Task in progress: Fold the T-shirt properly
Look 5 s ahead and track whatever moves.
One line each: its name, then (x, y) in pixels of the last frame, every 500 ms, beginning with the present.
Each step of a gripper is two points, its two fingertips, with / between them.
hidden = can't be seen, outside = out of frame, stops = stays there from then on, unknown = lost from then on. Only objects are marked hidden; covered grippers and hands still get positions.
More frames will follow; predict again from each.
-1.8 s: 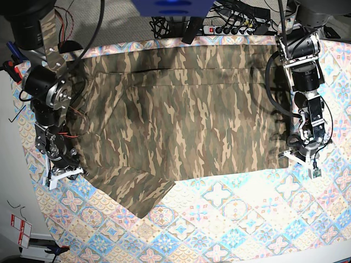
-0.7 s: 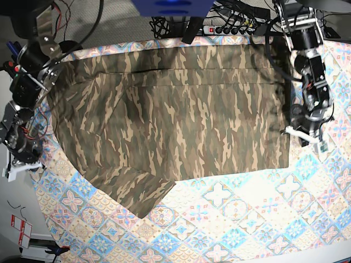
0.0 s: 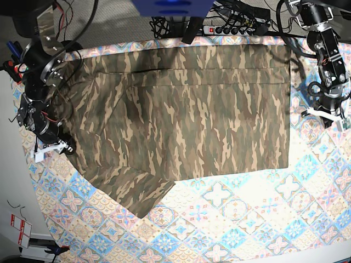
robot's left gripper: (320, 124)/(320, 124) (320, 123)/(319, 123) (320, 123)/(320, 123) (320, 123)/(320, 123) (319, 120)/(319, 120) (318, 119)/(318, 119) (315, 120)/(315, 120) (313, 120)/(313, 120) (313, 120)/(313, 121) (311, 120)/(311, 120) (310, 117)/(310, 117)
robot's right gripper: (76, 147)/(70, 141) (70, 157)/(62, 152) (66, 146)/(59, 140) (68, 142)/(60, 138) (66, 139)/(65, 139) (55, 133)/(54, 133) (60, 122)/(59, 122) (69, 102)/(68, 102) (74, 89)/(67, 89) (77, 126)/(65, 124) (90, 141)/(78, 138)

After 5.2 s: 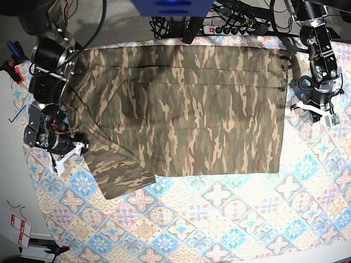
robot's left gripper: (310, 117)/(310, 117) (310, 117)/(310, 117) (310, 117)/(310, 117) (310, 117)/(310, 117) (311, 117)/(311, 117) (311, 117)/(311, 117) (305, 124)/(305, 124) (294, 127)/(281, 134) (278, 133)/(264, 139) (269, 132)/(268, 133) (273, 117)/(272, 117)
robot's right gripper: (87, 142)/(75, 140) (81, 143)/(69, 140) (84, 139)/(73, 136) (85, 139)/(74, 136) (92, 141)/(84, 140) (86, 145)/(86, 145) stops

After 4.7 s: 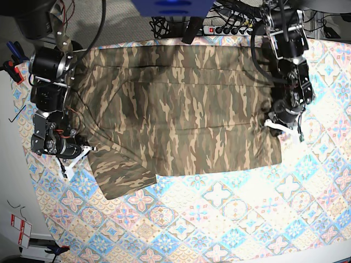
robot's left gripper: (271, 129)/(271, 129) (278, 106)/(277, 106) (291, 109)/(275, 113) (299, 131)/(282, 139) (294, 129)/(279, 137) (283, 131)/(270, 138) (277, 129)/(263, 136) (267, 133)/(255, 138) (261, 140)/(260, 141) (269, 159)/(268, 160) (272, 163)/(271, 163)
robot's right gripper: (88, 145)/(88, 144) (88, 145)/(87, 145) (93, 143)/(93, 143) (94, 144)/(93, 144) (93, 144)/(93, 144) (93, 144)/(93, 144) (93, 144)/(93, 144) (93, 144)/(93, 144) (93, 149)/(93, 149) (89, 164)/(89, 164) (80, 176)/(80, 176)

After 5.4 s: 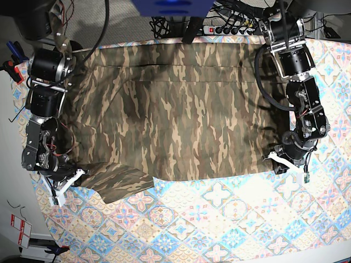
camouflage T-shirt: (170, 115) (169, 113) (168, 111) (167, 105) (167, 104) (166, 101) (165, 99) (165, 98) (164, 96) (163, 93) (163, 92)
robot's left gripper: (275, 165)/(274, 166) (279, 165)/(278, 165) (278, 158)/(276, 158) (276, 138)/(274, 138) (277, 136)/(275, 137) (272, 131)/(270, 131) (272, 130)/(271, 130) (273, 131)/(271, 131) (270, 130)/(269, 130) (273, 125)/(271, 124) (272, 120)/(271, 120)
robot's right gripper: (79, 176)/(78, 176) (73, 176)/(73, 176) (74, 167)/(74, 167) (73, 156)/(73, 156) (75, 146)/(74, 146) (73, 143)/(72, 143) (69, 132)/(69, 132) (68, 127)/(68, 127) (66, 124)/(65, 124) (60, 121)/(60, 121) (63, 114)/(63, 114)

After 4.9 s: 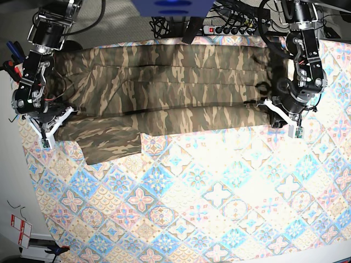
camouflage T-shirt: (163, 92) (163, 89) (163, 87) (162, 85) stops
robot's left gripper: (273, 120)/(271, 120) (272, 117)/(271, 117) (272, 112)/(271, 112) (274, 112)/(273, 112) (274, 109)/(272, 109) (269, 100)/(267, 100) (269, 98)/(267, 98) (265, 93)/(264, 93) (292, 102)/(266, 98) (258, 106)/(258, 106) (254, 93)/(254, 93)
robot's right gripper: (63, 116)/(63, 116) (57, 108)/(57, 108) (54, 100)/(54, 100) (55, 92)/(55, 92) (61, 82)/(61, 82) (64, 76)/(63, 76) (65, 73)/(65, 73) (71, 67)/(70, 67) (64, 77)/(51, 76) (68, 88)/(60, 88) (71, 85)/(70, 85)

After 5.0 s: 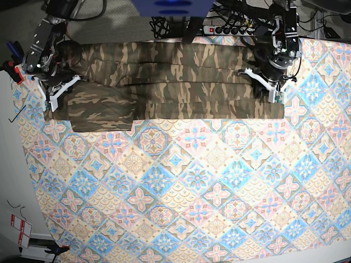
robot's left gripper: (254, 93)/(254, 93) (255, 96)/(255, 96) (255, 94)/(255, 94) (281, 96)/(281, 96) (285, 97)/(285, 97) (287, 93)/(287, 93) (286, 94)/(286, 94) (286, 94)/(286, 94) (286, 92)/(286, 92) (286, 90)/(286, 90) (286, 93)/(286, 93)
robot's right gripper: (71, 85)/(70, 85) (71, 92)/(71, 92) (68, 90)/(68, 90) (52, 94)/(42, 91) (42, 93)/(33, 87) (48, 90)/(40, 83) (56, 89)/(47, 84) (63, 92)/(55, 88) (62, 94)/(62, 94) (67, 101)/(66, 101) (64, 106)/(53, 104)

